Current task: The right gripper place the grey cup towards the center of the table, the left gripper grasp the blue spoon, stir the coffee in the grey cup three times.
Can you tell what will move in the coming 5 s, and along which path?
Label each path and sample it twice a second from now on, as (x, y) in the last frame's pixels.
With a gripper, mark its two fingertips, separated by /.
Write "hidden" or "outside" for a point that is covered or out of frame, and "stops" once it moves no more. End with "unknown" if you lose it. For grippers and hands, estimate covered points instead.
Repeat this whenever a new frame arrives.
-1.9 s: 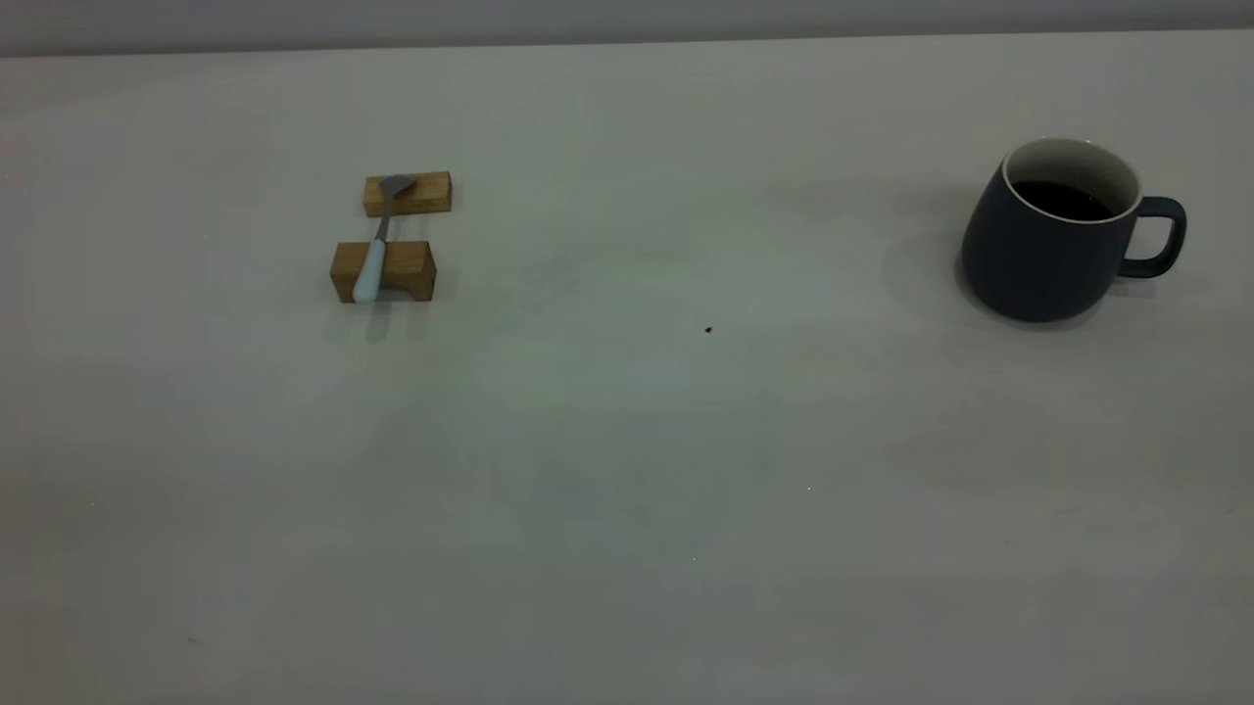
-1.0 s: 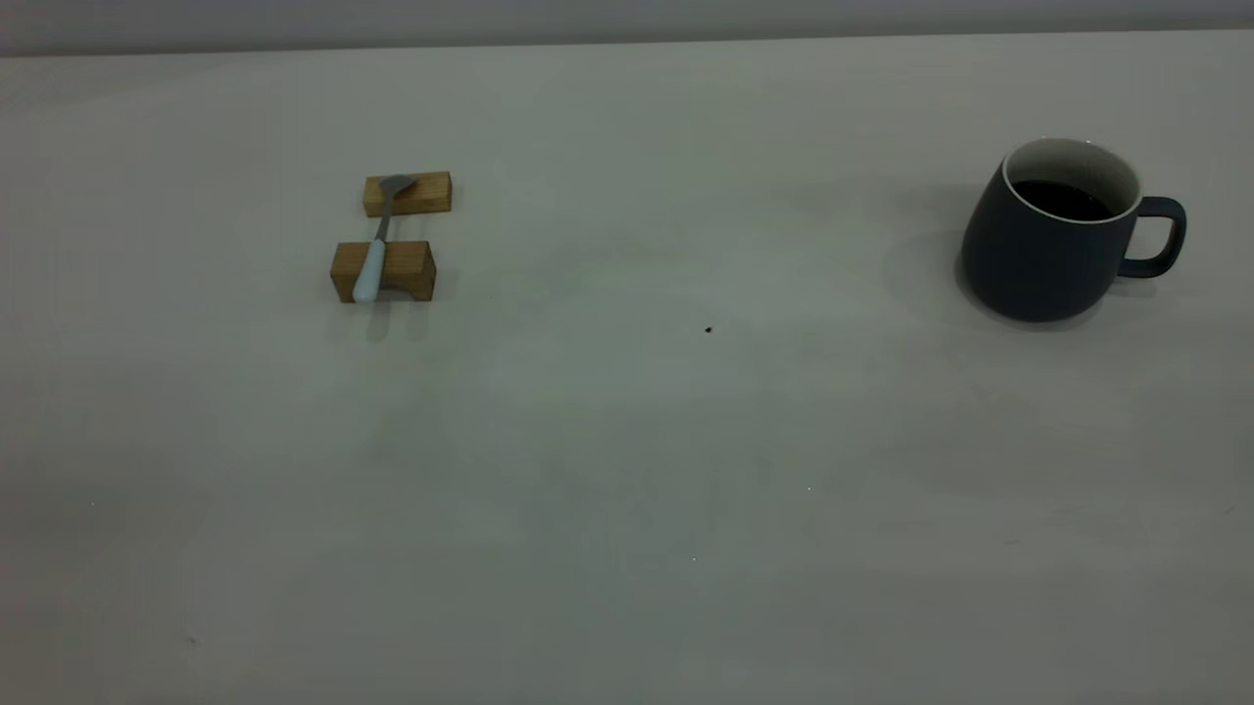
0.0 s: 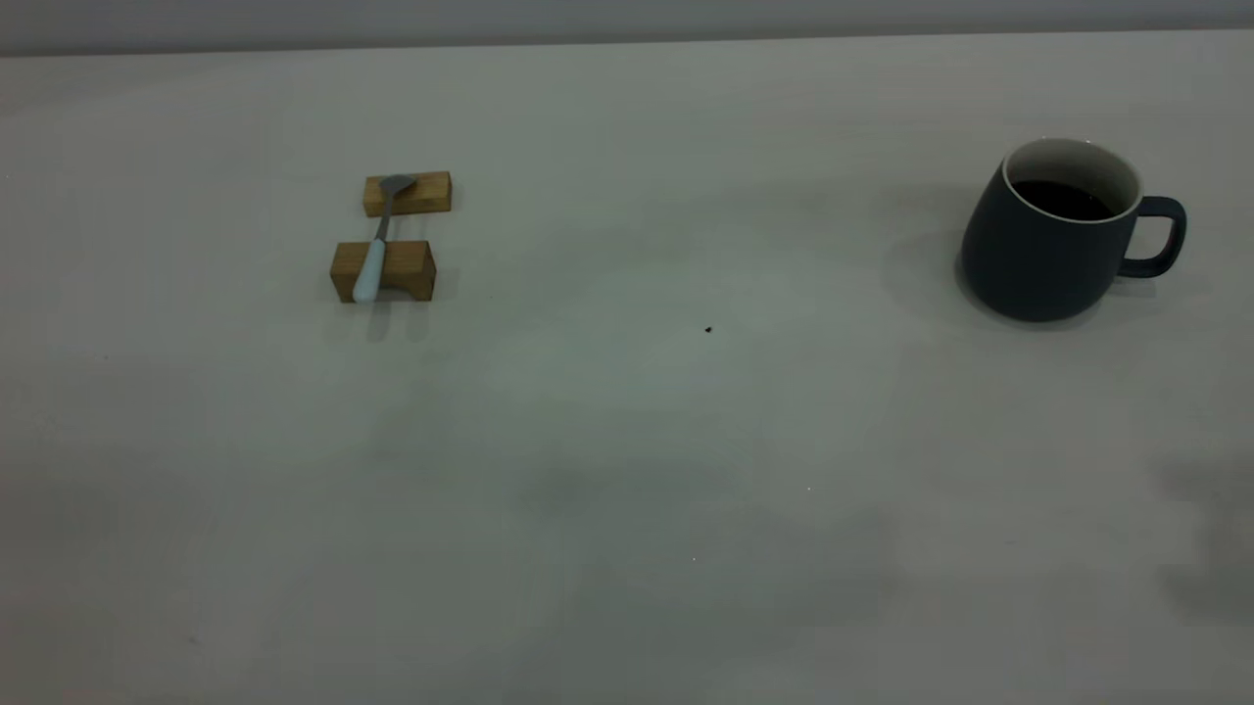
dark grey cup: (1060, 231) (1060, 231) (1060, 231) (1060, 231) (1028, 224) (884, 220) (721, 253) (699, 249) (686, 245) stops
robot's right gripper: outside outside (1202, 272)/(1236, 202) (1161, 244)/(1183, 175) (1132, 268)/(1143, 206) (964, 246)/(970, 227) (796, 283)/(803, 264) (759, 281)/(768, 262) (748, 275)/(764, 247) (730, 211)/(781, 136) outside

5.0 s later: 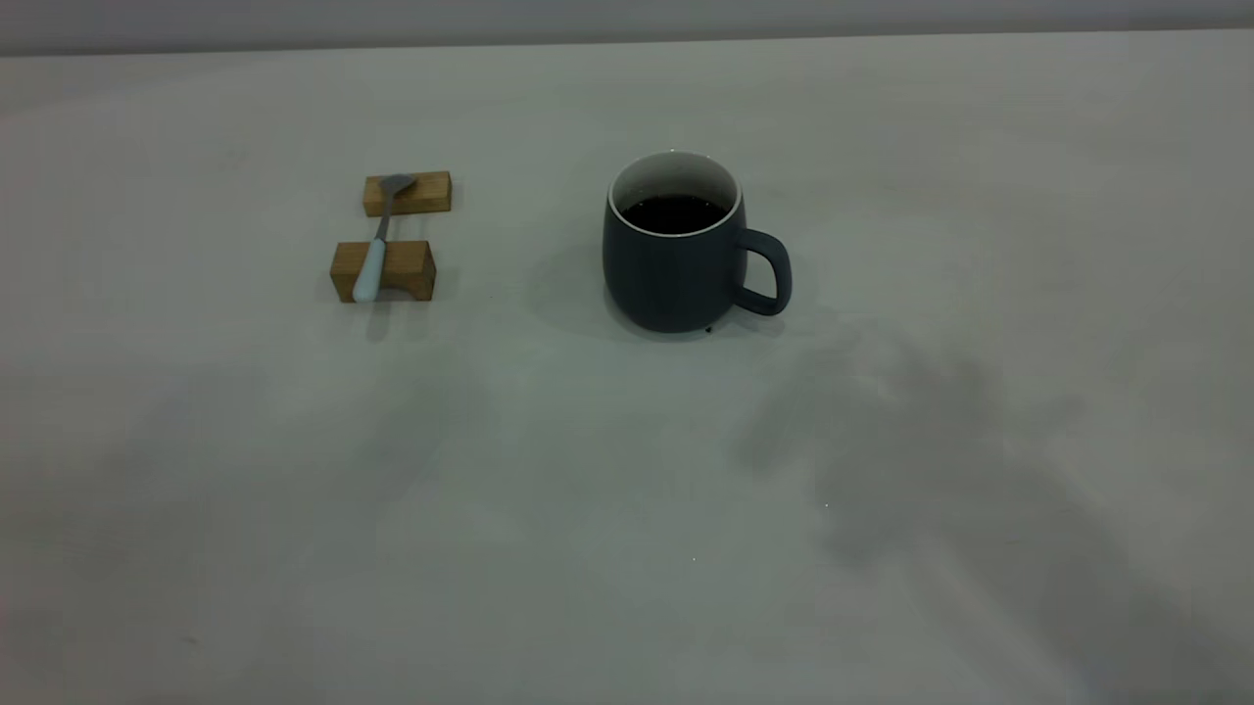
robot's left gripper: outside outside outside outside outside outside outside outside outside (240, 187)/(344, 183) (304, 289)/(398, 282)

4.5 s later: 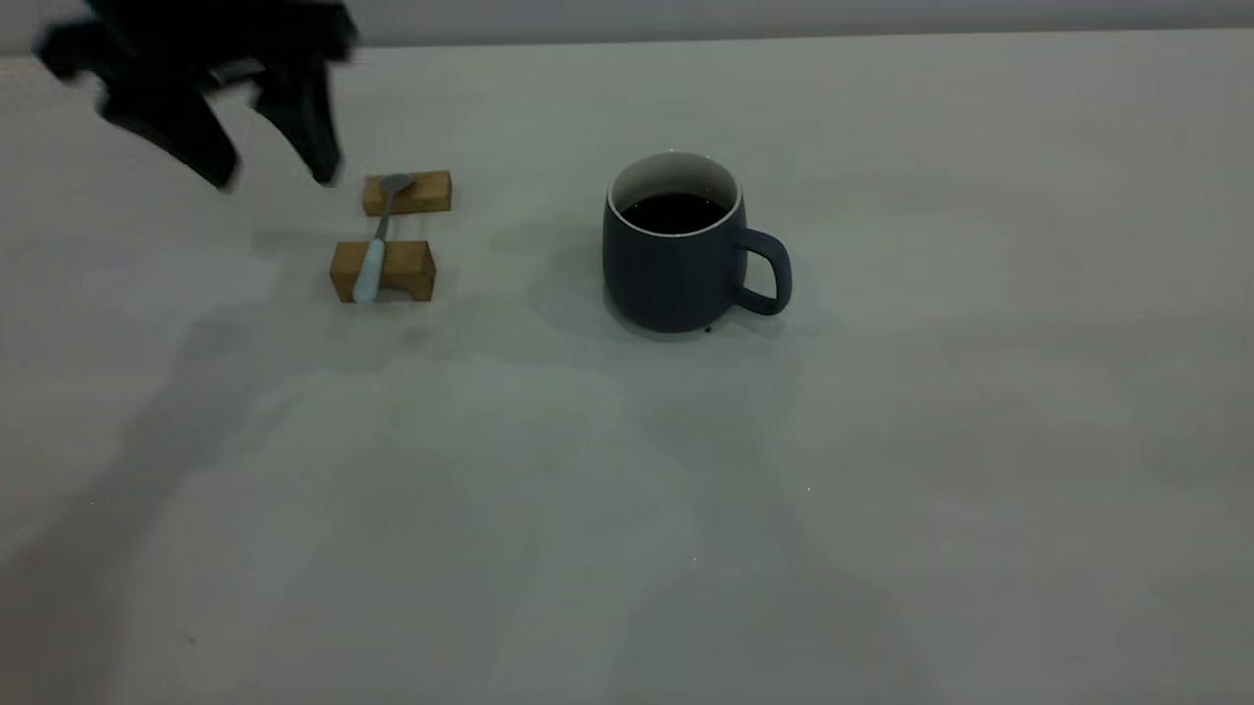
blue-handled spoon: (380, 239) (380, 239) (381, 239) (359, 151) (429, 52) (587, 47) (692, 118) (690, 166) (696, 159) (707, 146) (659, 156)
robot's left gripper: (233, 179)/(338, 176) (302, 286)/(396, 279) (342, 310)/(405, 306) (348, 238)/(372, 236) (409, 64)/(434, 46) outside (751, 48)/(752, 29) (759, 88)/(759, 68) (748, 130)/(747, 116) (731, 80)/(732, 62) (692, 88)/(695, 76)

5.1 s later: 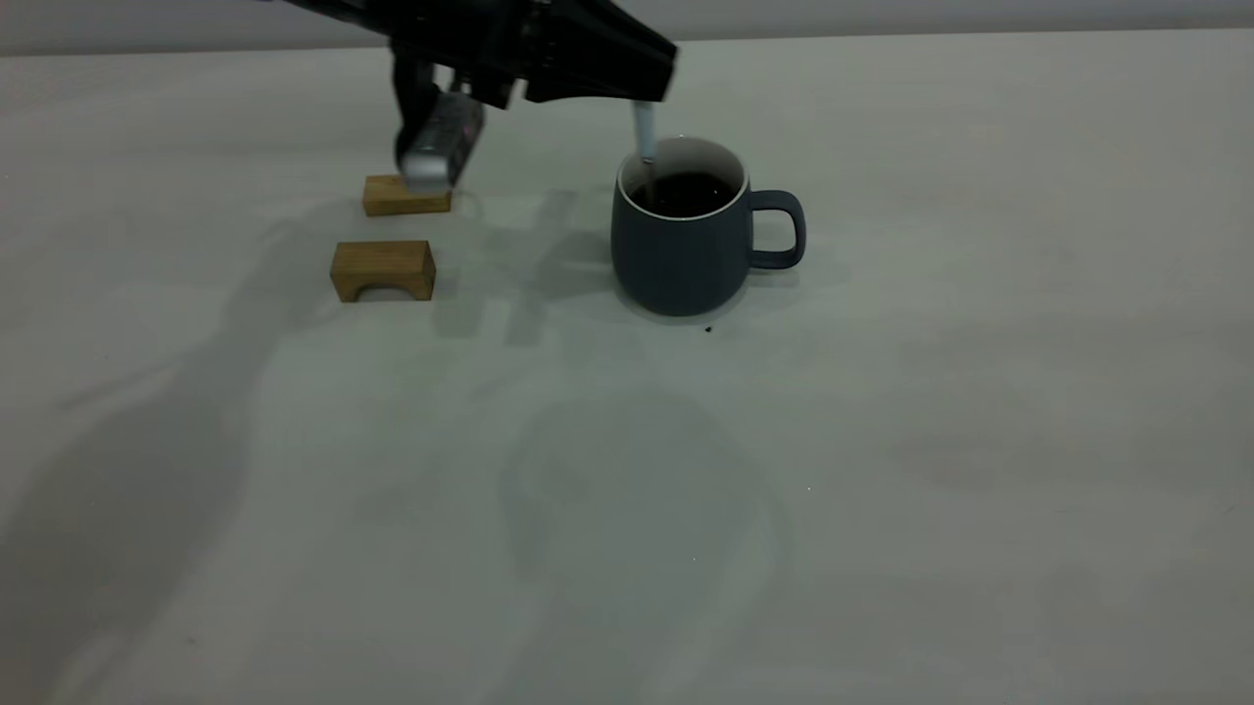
blue-handled spoon: (649, 159) (694, 121) (653, 164) (682, 153) (690, 161) (641, 173) stops
robot's left gripper: (671, 87)/(673, 75) (713, 49)/(715, 33) (670, 96)/(673, 82) (716, 76)/(719, 60) (713, 98)/(719, 75) (706, 112)/(722, 58) (518, 9)/outside outside outside outside outside

